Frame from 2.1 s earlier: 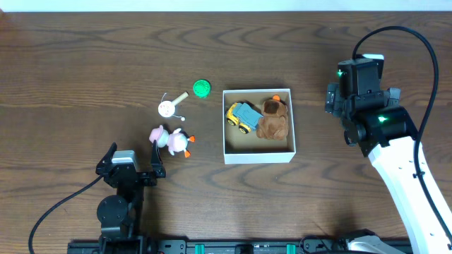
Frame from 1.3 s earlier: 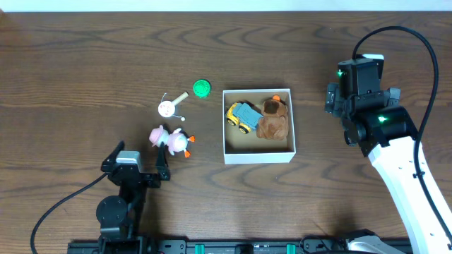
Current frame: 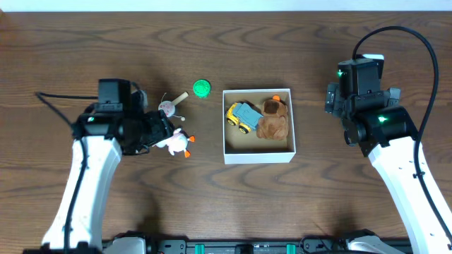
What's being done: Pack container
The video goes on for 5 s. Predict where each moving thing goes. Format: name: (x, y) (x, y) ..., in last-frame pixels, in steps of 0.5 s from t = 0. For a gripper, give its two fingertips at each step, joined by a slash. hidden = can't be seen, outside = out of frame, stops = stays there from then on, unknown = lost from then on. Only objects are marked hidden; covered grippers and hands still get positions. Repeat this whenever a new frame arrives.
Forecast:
pink and white duck toy: (171, 140) (171, 140) (172, 140) (178, 135) (192, 133) (224, 136) (246, 136) (248, 139) (250, 141) stops
left gripper: (144, 103)/(160, 135) (159, 116)/(163, 143) (171, 126)/(166, 148) (175, 123)/(171, 145) (189, 121)/(185, 144) (223, 124)/(218, 145) (249, 126)/(242, 145) (247, 127)/(246, 146) (243, 126)/(252, 146) (239, 125)/(258, 147) (191, 115)/(223, 121)

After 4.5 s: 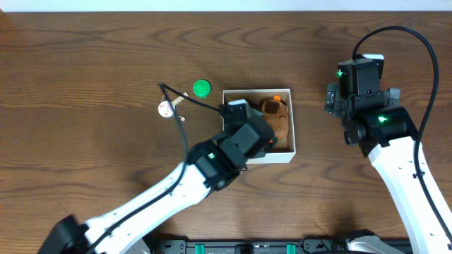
left gripper: (239, 125)/(258, 147) (191, 115)/(223, 121) (151, 105)/(194, 102) (150, 94)/(189, 111) (151, 92)/(183, 115) (153, 93)/(179, 116) (157, 95)/(176, 118) (159, 96)/(178, 118) (162, 98)/(179, 118) (165, 100)/(179, 116) (168, 103)/(176, 114)

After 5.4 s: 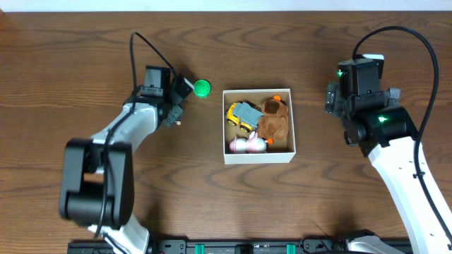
white rattle drum with wooden handle: (171, 109) hidden hidden hidden hidden hidden (237, 141) stops
left gripper: (166, 102)/(174, 114) (169, 97)/(180, 103) (223, 126)/(234, 132) (232, 133)/(243, 140) (232, 132)/(244, 140) (194, 116)/(213, 117) (160, 97)/(185, 92) (169, 95)/(192, 89) (178, 92)/(198, 86) (184, 90)/(204, 85) (185, 89)/(209, 87)

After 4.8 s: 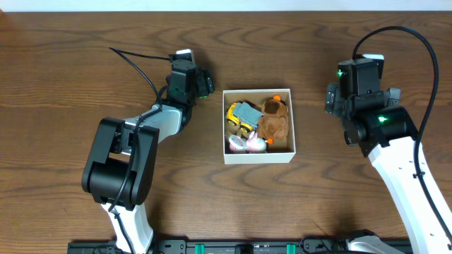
round green toy: (202, 88) hidden hidden hidden hidden hidden hidden hidden hidden hidden (234, 131)
left gripper: (184, 91)/(208, 87) (187, 87)/(211, 88) (189, 87)/(209, 89) (191, 88)/(207, 90) (185, 85)/(201, 88) (185, 87)/(202, 91) (209, 119)/(225, 125) (226, 128)/(241, 136) (218, 122)/(238, 131) (205, 113)/(231, 123) (191, 104)/(225, 114)

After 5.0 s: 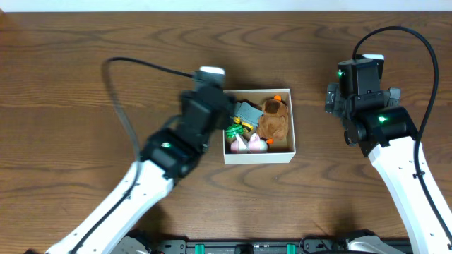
left gripper: (191, 104)/(225, 114) (153, 106)/(198, 107) (123, 107)/(177, 101) stops
right gripper: (331, 98)/(391, 98) (331, 98)/(391, 98) (337, 100)/(395, 101) (363, 109)/(415, 114) (390, 118)/(435, 127) (410, 132)/(451, 145) (405, 167)/(451, 182) (366, 149)/(407, 159) (341, 137)/(380, 143) (338, 138)/(377, 143) (335, 139)/(374, 143)

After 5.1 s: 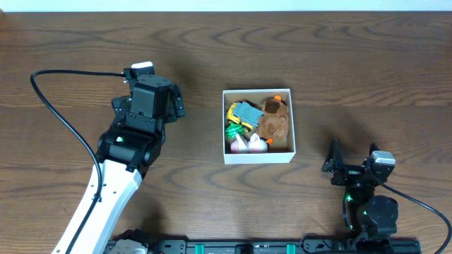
left gripper: (123, 107)/(177, 101) (118, 106)/(173, 99) (86, 117)/(144, 103) (28, 190)/(75, 170) (54, 194)/(94, 169) (87, 162)/(123, 143) (102, 157)/(136, 140) (107, 150)/(147, 142) (110, 147)/(152, 144) stops

